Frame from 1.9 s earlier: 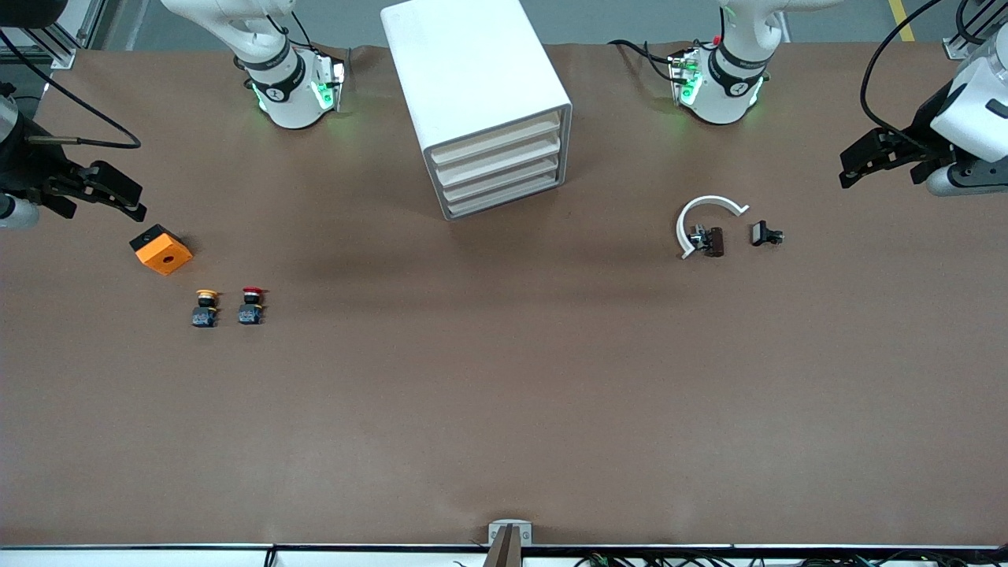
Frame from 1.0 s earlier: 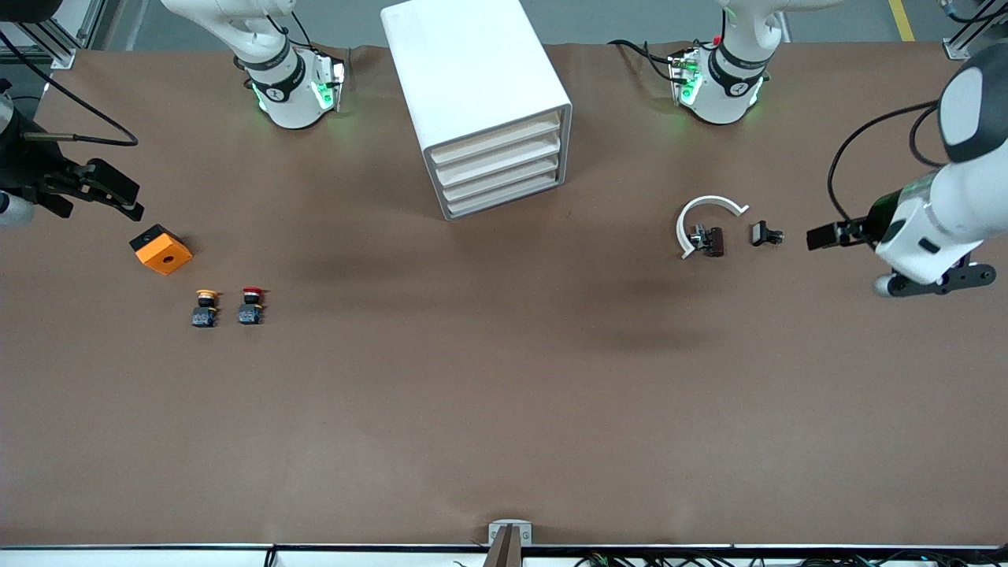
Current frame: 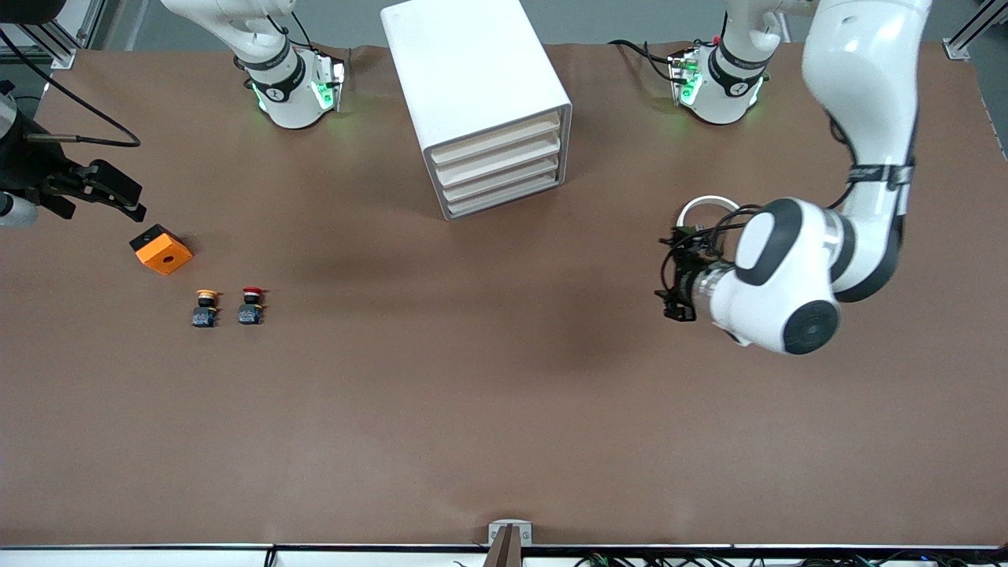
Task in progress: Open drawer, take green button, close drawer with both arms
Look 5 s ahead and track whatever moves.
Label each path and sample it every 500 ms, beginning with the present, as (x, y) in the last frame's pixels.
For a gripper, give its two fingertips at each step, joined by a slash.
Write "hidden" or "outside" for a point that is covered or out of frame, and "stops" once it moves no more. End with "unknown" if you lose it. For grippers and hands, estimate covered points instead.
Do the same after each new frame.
white drawer: (498, 170) (498, 170) (498, 170) (498, 170) (498, 170) (498, 170) (498, 170) (498, 170) (502, 181) (508, 195) (513, 208)
robot's left gripper: (659, 289)/(663, 242) (617, 276)/(615, 233) (576, 260)/(574, 223) (547, 239)/(543, 207) (513, 222)/(508, 199) (496, 199)/(494, 178) (494, 184)/(493, 172) (496, 179)/(496, 176) (508, 203)/(508, 200) (519, 231)/(518, 225) (543, 274)/(543, 243)
robot's right gripper: (75, 213)/(140, 216) (96, 228)/(161, 228) (141, 247)/(204, 247) (185, 262)/(247, 260) (239, 244)/(300, 246) (281, 232)/(340, 241) (340, 219)/(391, 242) (394, 207)/(434, 243) (412, 222)/(444, 262) (435, 234)/(463, 274) (468, 237)/(497, 273)

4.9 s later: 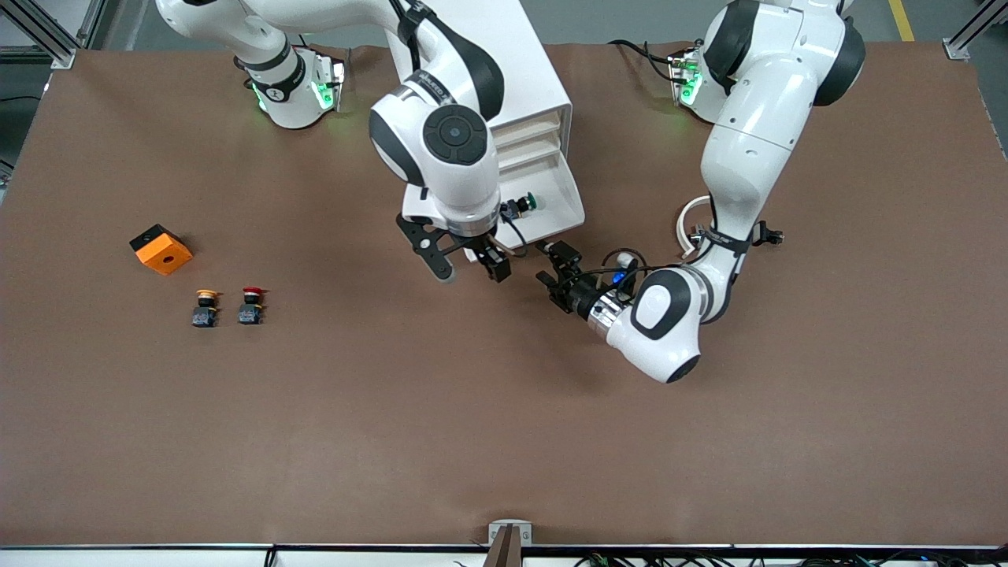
robot's left gripper: (538, 271)/(538, 244) (596, 286)/(595, 246) (689, 314)/(694, 266) (742, 306)/(766, 258) (756, 285)/(798, 249) (747, 271)/(794, 248) (715, 253)/(764, 237) (692, 252)/(739, 240) (648, 256)/(692, 250) (617, 260)/(659, 257) (610, 256)/(651, 253)
robot's right gripper: (463, 236)/(493, 273) (480, 227)/(508, 262) (483, 212)/(511, 245) (491, 202)/(519, 234) (495, 197)/(523, 226) (497, 203)/(517, 225) (501, 210)/(514, 223) (504, 216)/(514, 225) (504, 211)/(513, 221) (496, 205)/(516, 226) (490, 198)/(517, 229)

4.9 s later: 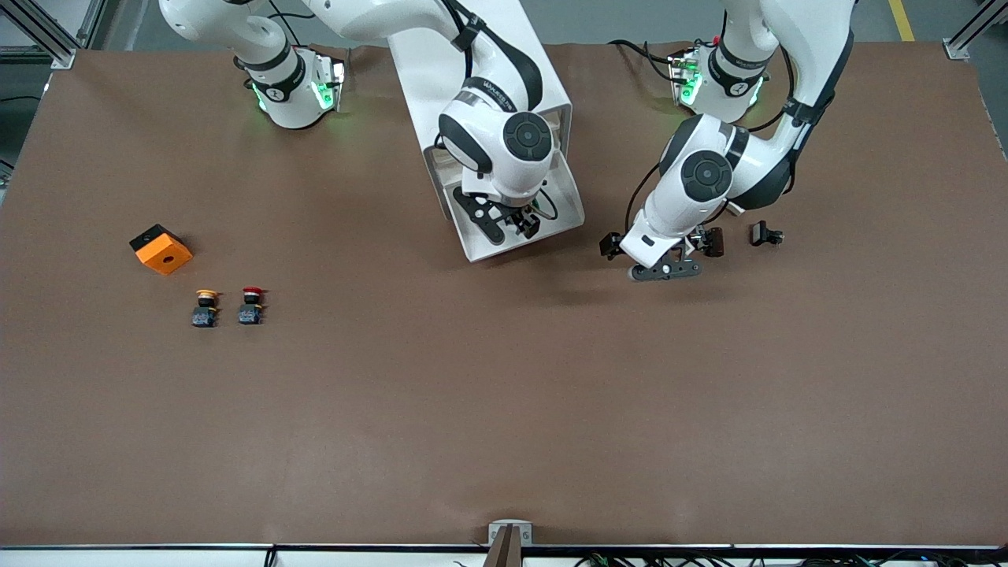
white drawer: (513, 208) (513, 208) (513, 208) (513, 208) (513, 208) (513, 208) (511, 201) (503, 183) (501, 177) stops
green button: (518, 206) (518, 206) (518, 206) hidden hidden (284, 273) (271, 309) (280, 316) (286, 313) (291, 310) (293, 309)
robot's left gripper: (610, 256)/(651, 253) (610, 255)/(651, 251) (612, 253)/(653, 249) (613, 254)/(653, 250) (603, 260)/(644, 256) (565, 265)/(604, 257) (528, 244)/(565, 234) (505, 218)/(541, 208) (491, 201)/(528, 190) (491, 205)/(527, 194) (531, 267)/(565, 247)
robot's right gripper: (490, 198)/(517, 229) (497, 205)/(518, 227) (502, 211)/(515, 225) (490, 202)/(502, 216) (362, 240)/(382, 250) (260, 296)/(282, 297) (254, 335)/(274, 334) (267, 331)/(286, 329) (272, 326)/(290, 323) (277, 323)/(295, 321) (258, 324)/(299, 319)

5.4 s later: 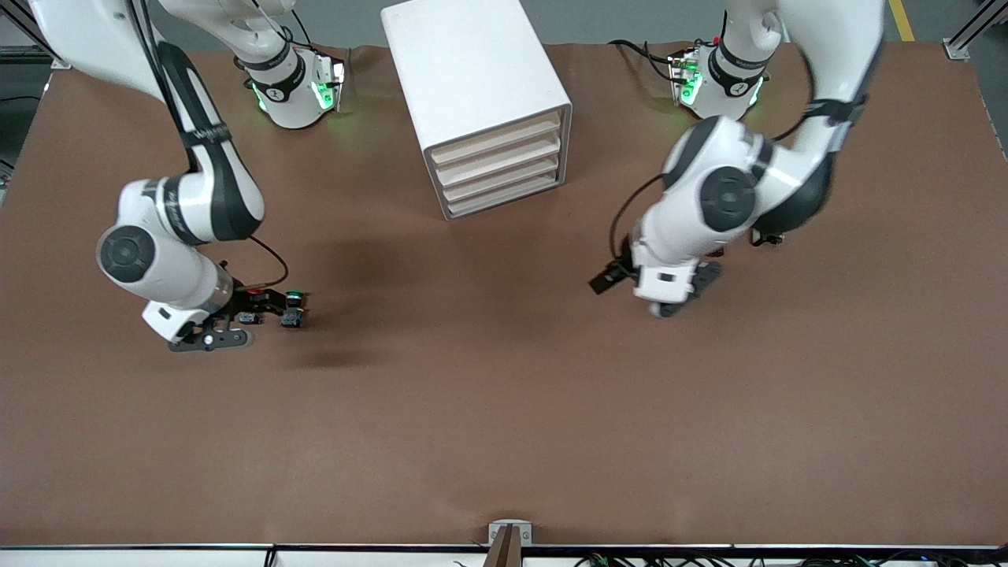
robot's left gripper: (598, 283)/(634, 255) (719, 298)/(756, 263) (792, 287)/(837, 253) (868, 277)/(920, 248) (871, 260)/(924, 233) (910, 228)/(972, 206) (915, 208)/(975, 191) (896, 213)/(957, 199) (889, 213)/(949, 200) (863, 211)/(923, 201) (849, 200)/(914, 197)
robot's right gripper: (232, 315)/(277, 311) (184, 267)/(236, 263) (140, 213)/(198, 211) (57, 171)/(126, 171) (48, 178)/(116, 180) (48, 177)/(116, 180) (51, 178)/(120, 180) (58, 182)/(126, 183) stops

